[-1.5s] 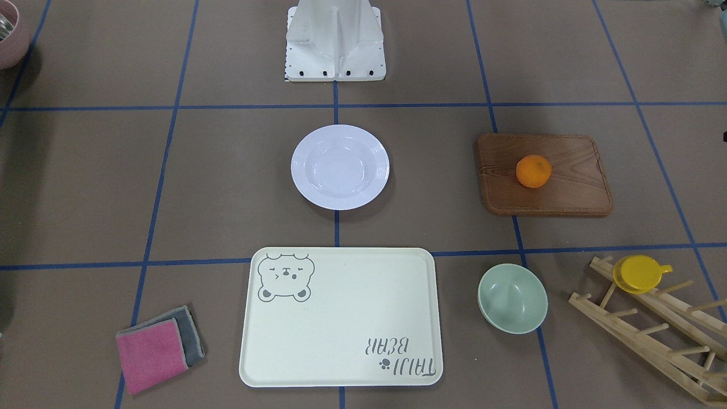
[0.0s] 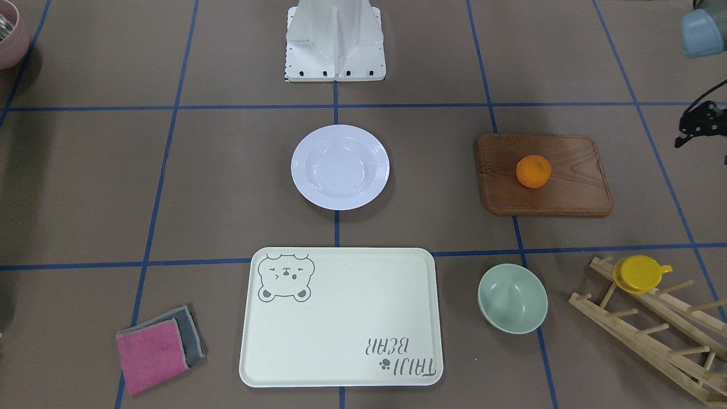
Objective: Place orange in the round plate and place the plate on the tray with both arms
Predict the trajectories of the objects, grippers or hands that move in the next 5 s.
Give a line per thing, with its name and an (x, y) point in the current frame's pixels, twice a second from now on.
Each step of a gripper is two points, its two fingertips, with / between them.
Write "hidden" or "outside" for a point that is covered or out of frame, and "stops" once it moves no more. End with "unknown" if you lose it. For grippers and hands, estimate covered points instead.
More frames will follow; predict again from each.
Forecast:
orange: (533, 172) (533, 172) (533, 172) (532, 172) (532, 173) (532, 173) (532, 173) (532, 174) (489, 165) (444, 155) (400, 150)
robot's left gripper: (725, 160)/(679, 144) (638, 170)/(594, 156) (582, 171)/(544, 153) (565, 173)/(529, 155) (561, 180)/(525, 163) (552, 178)/(517, 161) (555, 179)/(520, 162) (553, 181)/(519, 164) (548, 180)/(514, 163) (515, 176)/(487, 163) (413, 149)/(383, 142)

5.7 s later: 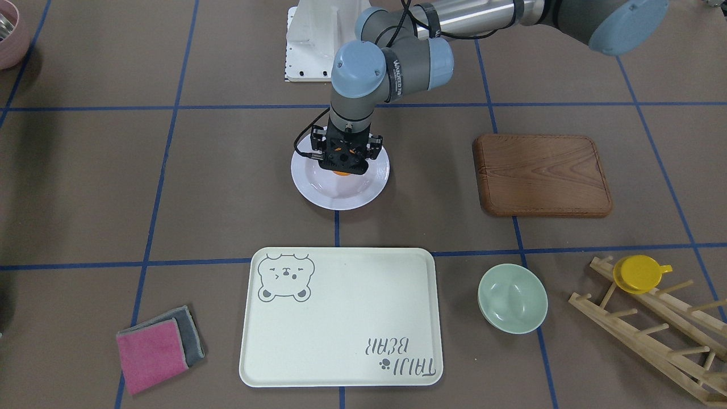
robot's left gripper: (359, 164)/(329, 159) (355, 170)/(326, 165) (366, 176)/(328, 169) (431, 169)/(391, 159) (511, 179)/(470, 166) (528, 183)/(486, 169) stops
robot's right gripper: outside outside outside (69, 176)/(29, 198) (188, 171)/(160, 182) (258, 153)/(242, 159) (288, 135)/(277, 143) (288, 139)/(279, 147) (301, 142)/(290, 151) (309, 149)/(302, 155) (312, 150)/(306, 155)

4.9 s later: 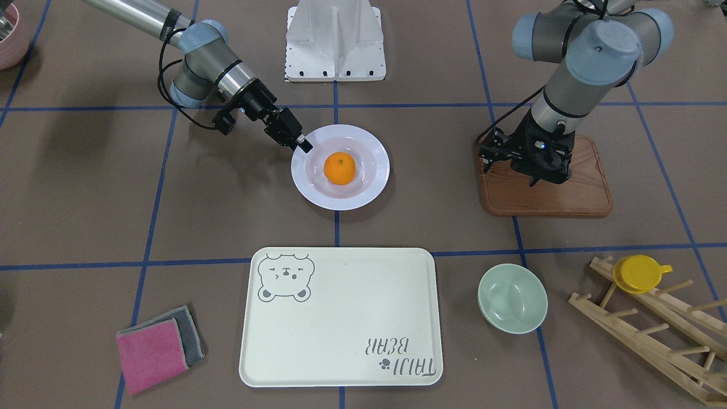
orange: (340, 168) (347, 176) (354, 184) (362, 219) (369, 261) (375, 298) (361, 303) (348, 308) (336, 313) stops
white round plate: (340, 167) (345, 170) (350, 172) (357, 206) (365, 247) (370, 283) (359, 288) (347, 293) (338, 297) (339, 300) (341, 302)
robot's right gripper: (311, 150)/(305, 155) (312, 152)/(308, 155) (316, 153)/(316, 154) (322, 161)/(322, 162) (331, 213)/(331, 214) (333, 253)/(332, 253) (316, 268)/(316, 268) (316, 258)/(316, 258) stops

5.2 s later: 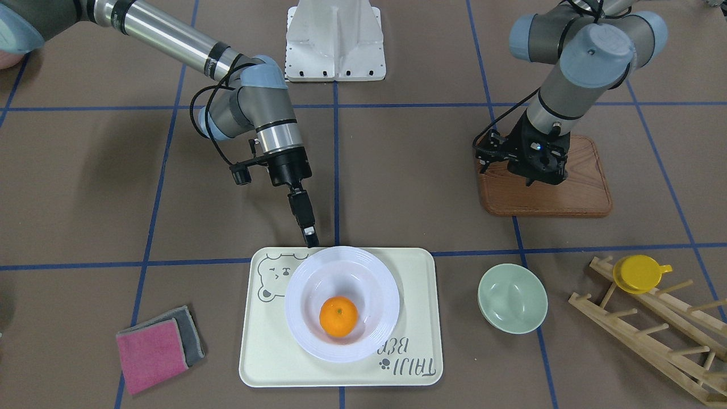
robot's left gripper: (525, 183)/(484, 172) (526, 183)/(484, 172) (550, 184)/(508, 170) (611, 185)/(567, 167) (685, 186)/(637, 166) outside/(684, 164) outside/(721, 164) outside/(724, 164) outside/(725, 163) outside/(715, 160) outside/(709, 158)
robot's right gripper: (316, 250)/(313, 246) (295, 192)/(288, 193) (262, 164)/(242, 172) (189, 183)/(155, 191) (101, 186)/(54, 199) outside outside outside outside outside outside

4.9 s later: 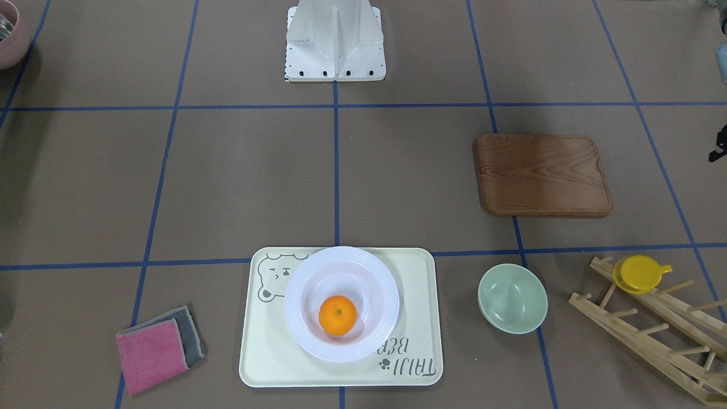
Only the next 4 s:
robot's left gripper: outside/(709, 158) outside/(713, 157) outside outside outside stops

